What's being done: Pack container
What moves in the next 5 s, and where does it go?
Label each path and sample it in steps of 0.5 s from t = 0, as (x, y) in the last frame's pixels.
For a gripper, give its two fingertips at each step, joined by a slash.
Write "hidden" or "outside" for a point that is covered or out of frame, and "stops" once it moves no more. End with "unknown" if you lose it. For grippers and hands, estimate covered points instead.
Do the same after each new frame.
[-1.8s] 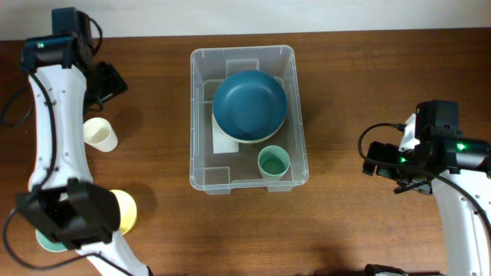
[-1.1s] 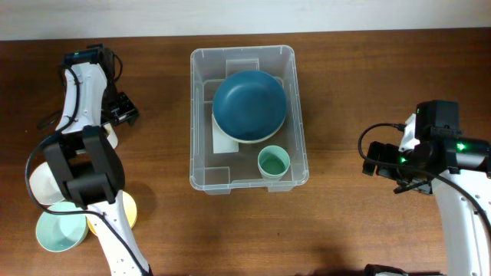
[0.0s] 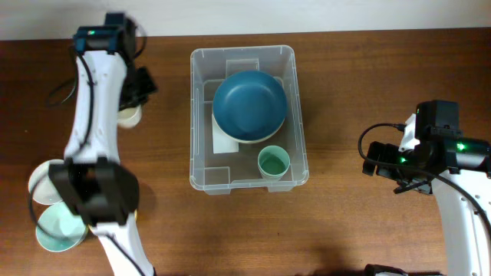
cream cup: (128, 113) hidden (275, 159) stops
yellow bowl: (112, 214) (112, 214) (112, 214) (112, 214) (112, 214) (112, 214) (112, 214) (114, 214) (116, 214) (117, 206) (166, 132)
robot's left gripper: (140, 104)/(140, 104) (255, 112)/(255, 112) (291, 157)/(292, 157) (279, 155)/(301, 161) (175, 112)/(201, 107) (107, 148)/(132, 135) (112, 200)/(141, 180) (118, 205)/(142, 183) (129, 201)/(145, 188) (135, 190)/(135, 190) (186, 117)/(186, 117)

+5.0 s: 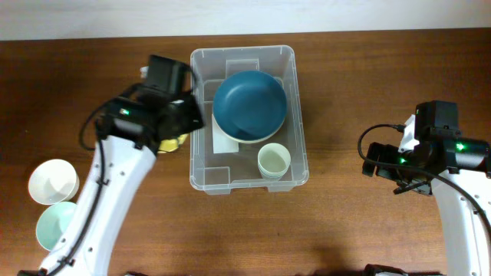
cream cup: (274, 160) (274, 160) (271, 161) (270, 162) (270, 162) (270, 162) (270, 162) (270, 162) (270, 162) (270, 162) (263, 164)
yellow bowl: (166, 132) (209, 143) (220, 161) (222, 162) (222, 162) (222, 162) (222, 162) (222, 162) (222, 162) (222, 162) (217, 161)
white bowl: (54, 182) (54, 182) (54, 182) (54, 182) (54, 182) (54, 182) (54, 182) (68, 165) (143, 129) (206, 133) (212, 154)
mint green bowl: (62, 226) (62, 226) (62, 226) (62, 226) (62, 226) (62, 226) (62, 226) (65, 238) stops
robot's left gripper: (186, 117)/(186, 117) (236, 134)/(236, 134) (240, 159)/(241, 159) (229, 152)/(247, 151) (98, 117)/(129, 99) (58, 179)/(79, 155) (68, 180)/(80, 167) (84, 148)/(84, 148) (162, 95)/(162, 95) (231, 130)/(231, 130) (233, 152)/(233, 152)

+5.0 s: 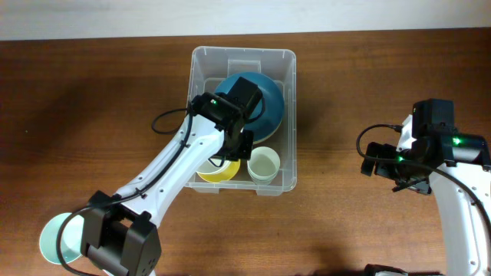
cream cup: (263, 164) (263, 164) (263, 164) (265, 164) (274, 162) stops
yellow bowl: (217, 161) (217, 161) (217, 161) (219, 161) (225, 163) stops
white bowl: (212, 154) (217, 159) (217, 159) (219, 160) (225, 163) stops
mint green bowl: (65, 238) (65, 238) (65, 238) (65, 238) (65, 238) (65, 238) (65, 238) (66, 238) (66, 237) (91, 203) (122, 160)
clear plastic bin: (239, 121) (239, 121) (239, 121) (241, 121) (247, 121) stops
robot's left gripper: (233, 152)/(233, 152) (226, 151)/(239, 152) (165, 119)/(165, 119) (171, 146)/(171, 146) (191, 153)/(191, 153) (169, 152)/(169, 152) (69, 183)/(87, 166) (69, 232)/(84, 206) (79, 228)/(91, 205) (84, 211)/(84, 211) (108, 160)/(108, 160)

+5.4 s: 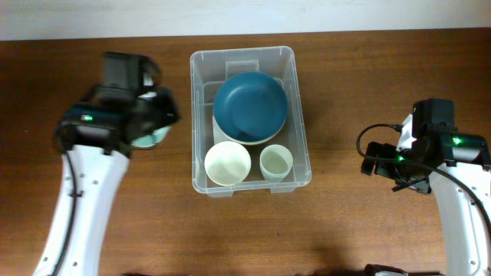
mint green bowl: (147, 126) (212, 143) (228, 163) stops
robot's left gripper: (174, 109)/(174, 109) (239, 137)/(239, 137) (239, 151)/(250, 151) (221, 135)/(236, 135) (115, 90)/(135, 84) (99, 97)/(139, 84) (96, 112)/(138, 98) (89, 149)/(135, 134) (102, 186)/(145, 171) stops
robot's right gripper: (363, 166)/(403, 180) (363, 166)/(403, 180) (363, 166)/(403, 180) (363, 160)/(403, 173) (331, 102)/(371, 105) (331, 91)/(371, 93) (337, 105)/(379, 108) (349, 143)/(393, 145) (344, 175)/(385, 178) (344, 176)/(385, 179) (343, 181)/(384, 183)

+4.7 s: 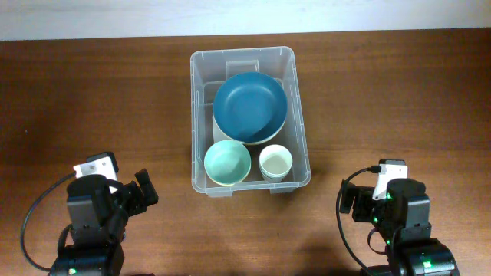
robot's left gripper: (102, 186)/(145, 171) (102, 186)/(145, 171) (102, 186)/(145, 171) (102, 186)/(145, 171) (102, 186)/(145, 171) (102, 186)/(145, 171) (102, 186)/(145, 171) (102, 186)/(145, 171) (102, 186)/(145, 171) (107, 198)/(149, 184) (112, 181)/(155, 174)
robot's right gripper: (343, 183)/(384, 186) (345, 179)/(387, 179) (353, 191)/(399, 188) (346, 170)/(390, 166) (349, 163)/(393, 162) (345, 167)/(387, 167) (344, 168)/(386, 167) stops

